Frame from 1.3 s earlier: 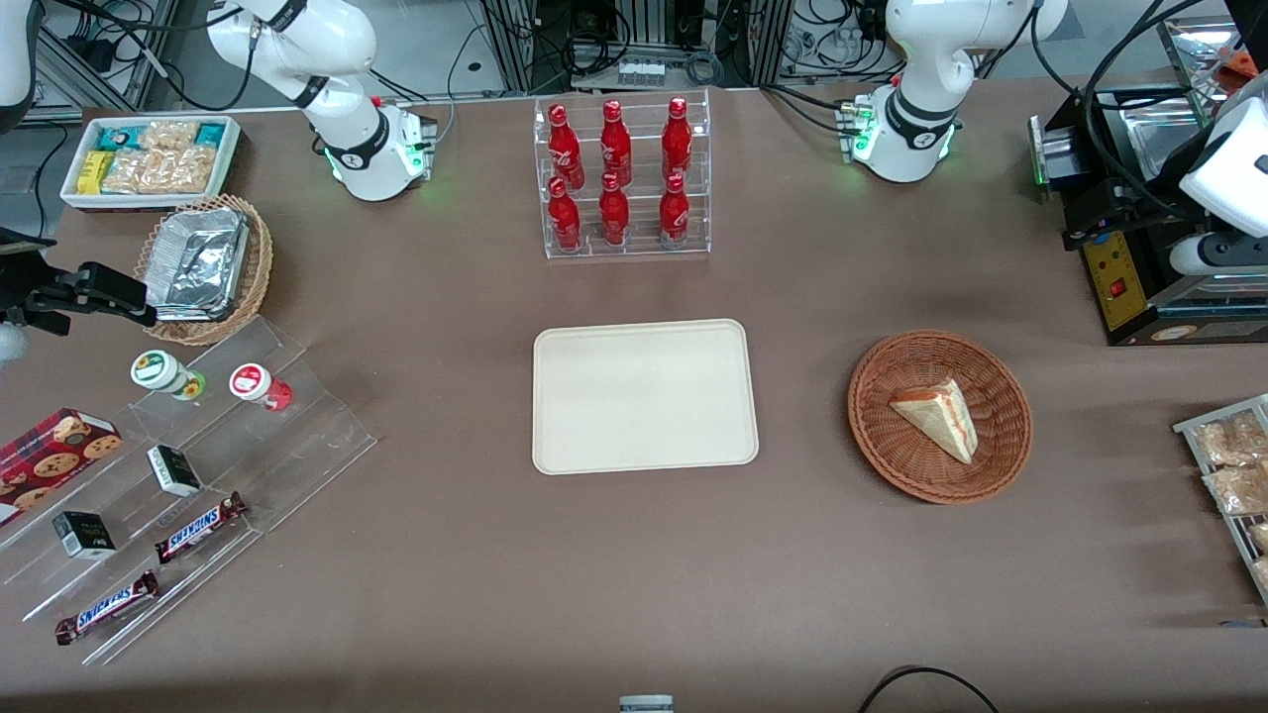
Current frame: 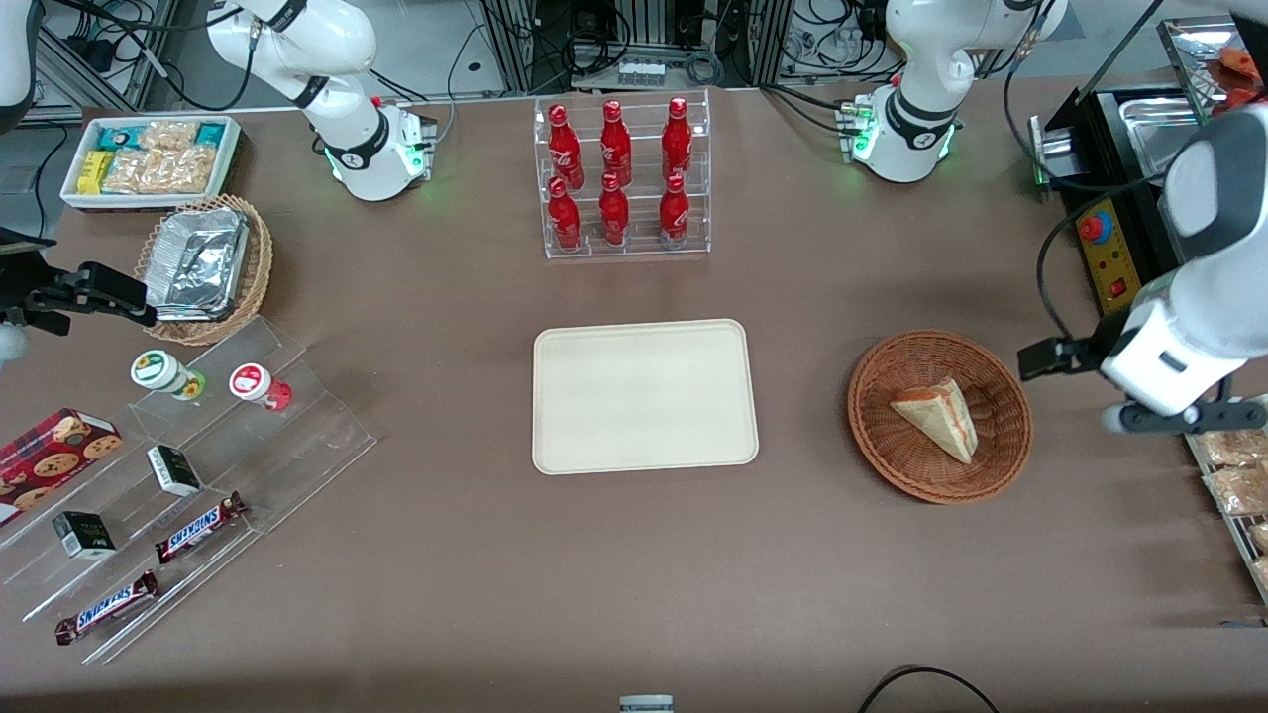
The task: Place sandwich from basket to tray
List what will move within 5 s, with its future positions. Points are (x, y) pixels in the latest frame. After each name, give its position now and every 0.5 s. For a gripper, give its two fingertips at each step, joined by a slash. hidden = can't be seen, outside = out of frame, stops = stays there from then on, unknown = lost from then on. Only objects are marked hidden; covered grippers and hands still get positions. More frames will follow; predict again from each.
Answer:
triangular sandwich: (939, 418) (939, 418) (939, 418) (939, 418) (939, 418) (934, 417) (912, 405) (845, 398) (729, 395) (659, 388) (637, 382)
gripper: (1024, 374)/(1100, 371) (981, 420)/(1041, 401) (946, 419)/(994, 390) (927, 411)/(970, 382) (921, 417)/(961, 388) (930, 413)/(945, 401) (954, 384)/(964, 379) (839, 363)/(850, 360) (709, 365)/(720, 364) (646, 361)/(655, 361) (632, 359)/(641, 359)

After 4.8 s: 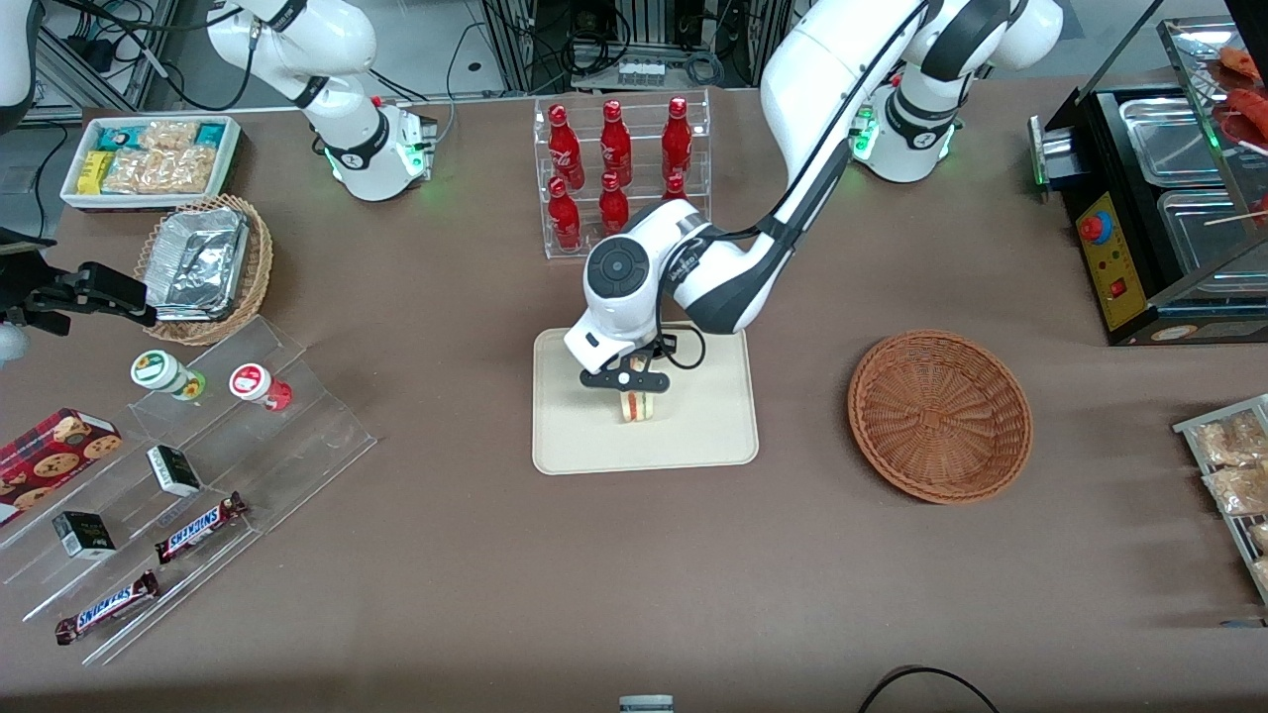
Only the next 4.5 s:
gripper: (631, 358)/(640, 359) (635, 361)/(644, 361) (621, 364)/(654, 366) (665, 349)/(727, 345) (793, 322)/(866, 305) (885, 289)/(964, 272) (986, 256)/(1071, 246) (1043, 233)/(1131, 232) (1080, 205)/(1172, 213) (1096, 196)/(1190, 201)

